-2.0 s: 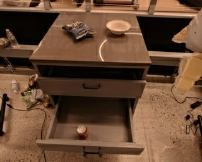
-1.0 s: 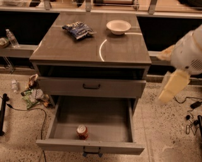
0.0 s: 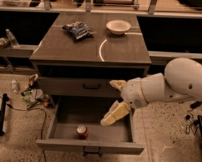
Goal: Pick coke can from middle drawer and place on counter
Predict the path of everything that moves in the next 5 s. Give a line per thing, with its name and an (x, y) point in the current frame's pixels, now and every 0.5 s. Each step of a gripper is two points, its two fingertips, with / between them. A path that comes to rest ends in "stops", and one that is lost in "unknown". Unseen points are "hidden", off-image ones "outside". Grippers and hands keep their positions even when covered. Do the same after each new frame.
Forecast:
robot gripper with yellow fingers: (110, 82)/(102, 124) (107, 86)/(99, 126) (103, 93)/(95, 130) (100, 100)/(91, 133) (99, 102)/(91, 134) (98, 105)/(90, 134) (96, 106)/(89, 134) (93, 107)/(86, 135) (91, 109)/(84, 137) (89, 111)/(82, 138) (86, 112)/(81, 140)

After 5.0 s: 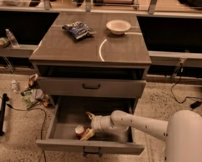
red coke can: (81, 133) (79, 130) (78, 126) (80, 124) (86, 121) (94, 117) (101, 109) (102, 103) (103, 97) (105, 81) (106, 64)
robot gripper with yellow fingers: (86, 112)/(81, 140) (82, 117)/(78, 137) (79, 121)/(76, 132) (81, 119)/(78, 131) (87, 115)/(83, 128) (96, 111)/(91, 124) (104, 105)/(97, 117) (105, 98)/(98, 111) (107, 92)/(99, 105) (109, 75)/(101, 89) (110, 58)/(102, 73)

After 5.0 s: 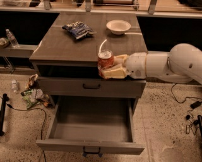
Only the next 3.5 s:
red coke can: (106, 64) (103, 48) (100, 38) (98, 34) (97, 36) (97, 38) (98, 40) (98, 40)
robot gripper with yellow fingers: (110, 58)/(102, 73) (108, 43)/(100, 56) (105, 33)/(97, 45) (103, 29)/(94, 40) (102, 31)/(93, 41) (103, 32)/(92, 44) (107, 31)/(91, 51) (107, 31)/(91, 51)

